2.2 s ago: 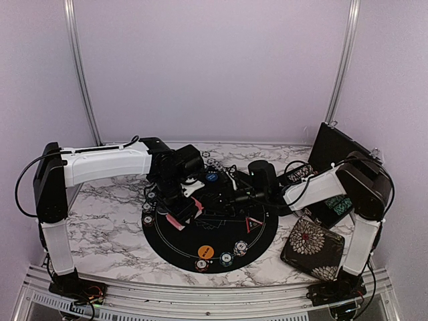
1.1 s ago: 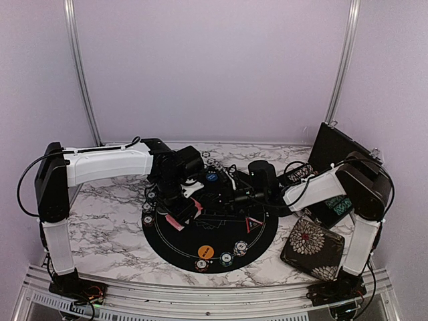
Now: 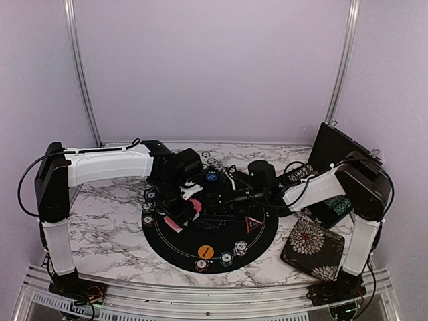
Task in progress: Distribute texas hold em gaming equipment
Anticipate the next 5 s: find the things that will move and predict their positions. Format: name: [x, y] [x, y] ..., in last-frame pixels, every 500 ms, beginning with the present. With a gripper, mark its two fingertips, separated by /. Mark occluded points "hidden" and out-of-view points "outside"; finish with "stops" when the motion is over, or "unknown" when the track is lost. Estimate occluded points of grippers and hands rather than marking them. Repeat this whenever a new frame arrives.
red-backed playing card: [189, 208] [190, 207] [191, 206] [192, 205] [192, 205] [191, 206] [190, 205] [190, 204] [190, 204] [195, 201] [204, 194]
right gripper: [200, 202]/[201, 205] [202, 200]/[204, 204] [205, 199]/[206, 204] [207, 197]/[209, 203] [205, 197]/[207, 205] [203, 199]/[205, 206] [202, 201]/[203, 206] [200, 201]/[201, 204] [199, 200]/[200, 203] [204, 199]/[205, 201] [215, 191]/[216, 193]

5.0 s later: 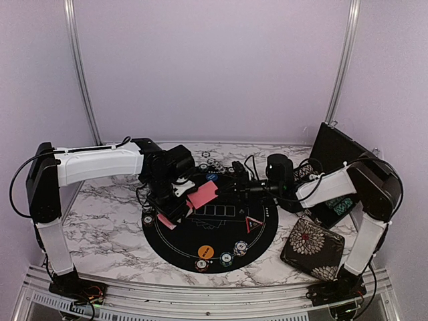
red-backed playing card: [203, 195] [213, 190] [223, 186] [225, 185] stops
right gripper: [215, 191]/[215, 193] [223, 188]/[223, 189] [231, 184]/[232, 185] [235, 182]/[236, 185] [239, 179]/[242, 184] [236, 180]/[239, 186] [221, 187]/[224, 193] [206, 194]/[209, 201] [198, 198]/[200, 204] [195, 199]/[198, 205] [192, 200]/[195, 206]

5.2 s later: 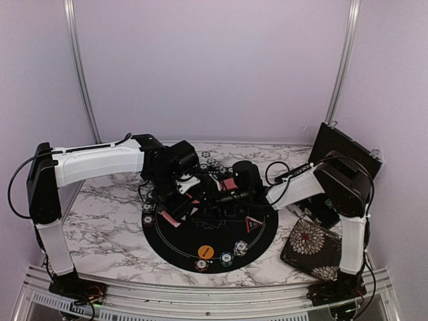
red-backed card deck: [181, 210] [180, 210] [180, 211] [180, 211] [180, 211] [180, 211] [180, 211] [179, 212] [175, 215] [174, 214] [172, 214]
red-backed playing card: [183, 207] [184, 205] [186, 204] [186, 204] [187, 204] [187, 204] [189, 203] [195, 199] [203, 194] [198, 209] [193, 226]
right gripper: [191, 200]/[193, 207] [192, 199]/[194, 204] [193, 198]/[195, 202] [194, 197]/[196, 201] [196, 197]/[198, 200] [197, 197]/[199, 199] [199, 196]/[200, 198] [204, 191]/[205, 194] [214, 189]/[215, 191] [209, 203]/[209, 205] [202, 218]/[203, 220]

